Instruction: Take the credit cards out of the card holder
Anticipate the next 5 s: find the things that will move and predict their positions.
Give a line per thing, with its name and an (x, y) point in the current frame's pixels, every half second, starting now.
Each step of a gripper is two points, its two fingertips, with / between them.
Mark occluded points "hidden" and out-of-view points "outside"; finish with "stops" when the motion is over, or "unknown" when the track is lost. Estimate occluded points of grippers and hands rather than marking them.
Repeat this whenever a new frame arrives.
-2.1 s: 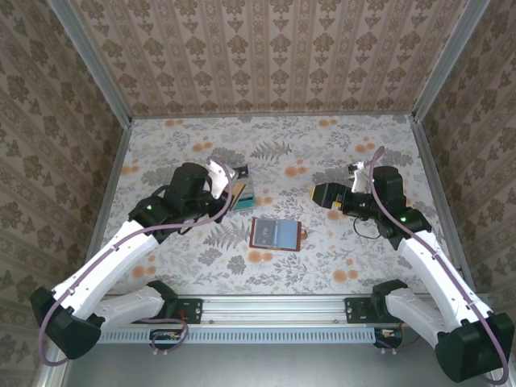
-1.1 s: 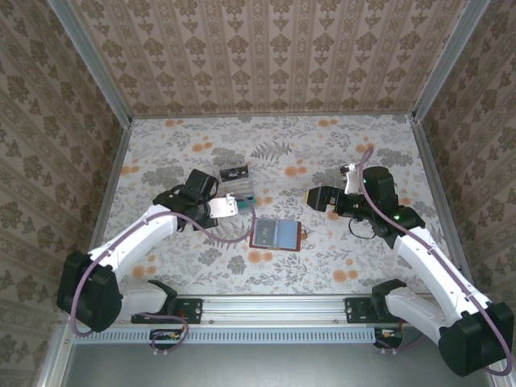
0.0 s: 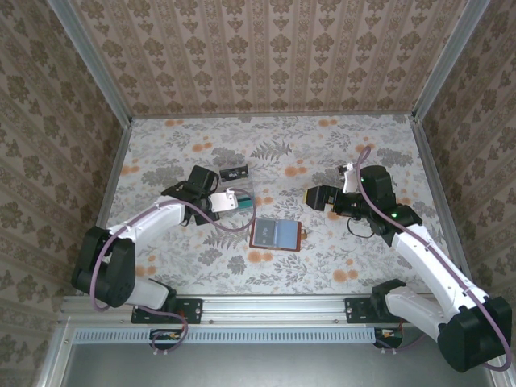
robot's left gripper: (212, 208)/(212, 208) (208, 204)/(209, 207) (208, 200)/(211, 208) (193, 167)/(217, 186) (182, 181)/(210, 180) (221, 212)/(235, 210) (250, 232)/(260, 230) (252, 236)/(261, 234) (255, 237)/(265, 235) (263, 231)/(272, 229) (276, 229)/(284, 227)
robot's right gripper: (305, 196)/(324, 200) (304, 196)/(323, 200) (303, 196)/(323, 200) (292, 208)/(314, 209) (286, 227)/(295, 227) (295, 235)/(300, 235) (293, 233)/(296, 233) (293, 233)/(296, 233) (293, 233)/(296, 233) (293, 233)/(296, 233) (300, 226)/(304, 227)

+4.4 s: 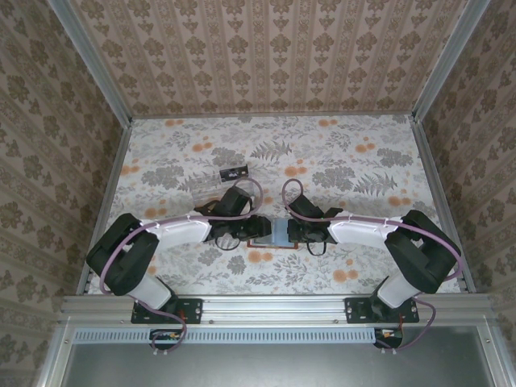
robot's left gripper: (261, 233)/(270, 231) (272, 229)/(281, 227) (278, 231)/(285, 229) (262, 221)/(270, 219) (256, 228)/(266, 226) (255, 232)/(265, 229) (262, 233)/(273, 231) (272, 228)/(283, 226) (280, 234)/(290, 233) (264, 217)/(274, 215) (255, 226)/(256, 226)
robot's right gripper: (293, 233)/(296, 233) (299, 230)/(302, 230) (303, 228)/(308, 228) (297, 222)/(302, 223) (295, 232)/(301, 233) (295, 236)/(301, 237) (295, 236)/(301, 237) (294, 236)/(301, 237) (299, 229)/(307, 230) (296, 226)/(305, 227) (283, 227)/(287, 229)

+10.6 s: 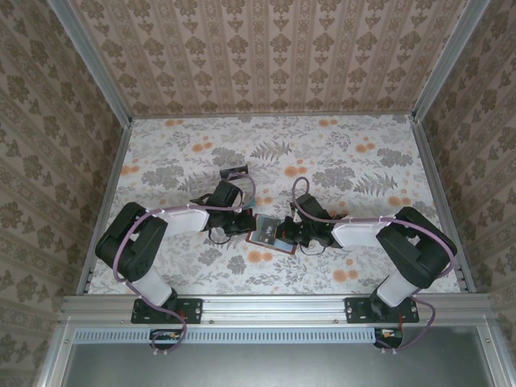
black VIP credit card: (269, 231) (268, 231) (272, 231) (283, 230) (292, 224) (292, 206) (285, 202) (283, 197) (282, 196) (272, 196) hidden
robot's left gripper: (255, 229)/(255, 229) (255, 229)/(255, 229) (255, 229)/(255, 229) (255, 229)/(255, 229) (249, 224)/(258, 221) (258, 194)/(265, 189) (270, 194)/(274, 191) (276, 198)/(278, 196) (277, 194)/(277, 194) (262, 193)/(262, 193) (230, 186)/(230, 186)
robot's right gripper: (276, 236)/(276, 236) (273, 235)/(276, 236) (278, 236)/(278, 237) (291, 236)/(291, 236) (297, 229)/(297, 229) (298, 212)/(298, 212) (292, 207)/(292, 207) (290, 203)/(290, 203) (288, 202)/(293, 204) (293, 206)/(310, 212) (300, 201)/(320, 205)

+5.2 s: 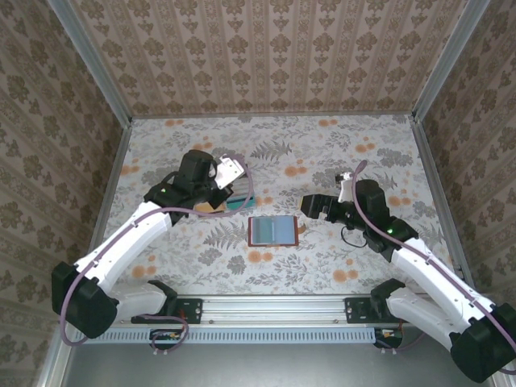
robot's left gripper: (228, 181)/(228, 181) (232, 175)/(232, 175) (231, 178)/(231, 178) (234, 174)/(234, 174) (233, 173)/(233, 175) (231, 168)/(233, 175) (229, 163)/(232, 171) (229, 160)/(232, 171) (205, 133)/(231, 152) (182, 168)/(209, 168) (220, 221)/(235, 218)
robot's right gripper: (302, 200)/(323, 202) (306, 198)/(329, 196) (307, 199)/(330, 197) (306, 199)/(330, 197) (306, 199)/(330, 197) (306, 199)/(329, 198) (305, 199)/(328, 198) (303, 201)/(326, 200) (293, 206)/(317, 203) (281, 213)/(304, 208) (289, 232)/(294, 232)

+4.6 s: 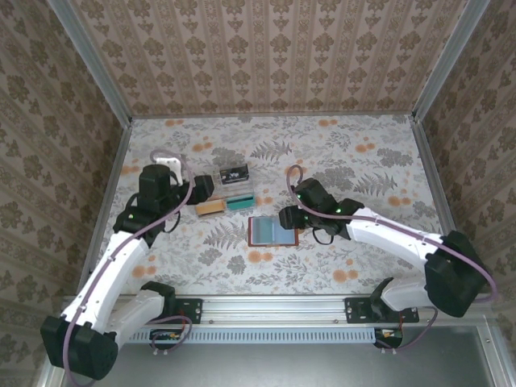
robot's left gripper: (185, 181)/(208, 179) (228, 226)/(242, 223) (247, 233)/(256, 231) (249, 236)/(256, 234) (246, 234)/(254, 232) (248, 235)/(257, 233) (252, 236)/(260, 234) (259, 234)/(268, 232) (273, 229)/(281, 228) (272, 227)/(286, 224) (276, 226)/(289, 223)
robot's right gripper: (283, 217)/(299, 214) (290, 233)/(295, 233) (291, 234)/(293, 233) (291, 234)/(293, 233) (290, 233)/(292, 233) (290, 233)/(291, 233) (290, 233)/(291, 233) (290, 233)/(291, 233) (290, 228)/(295, 228) (291, 224)/(298, 224) (295, 225)/(301, 225)

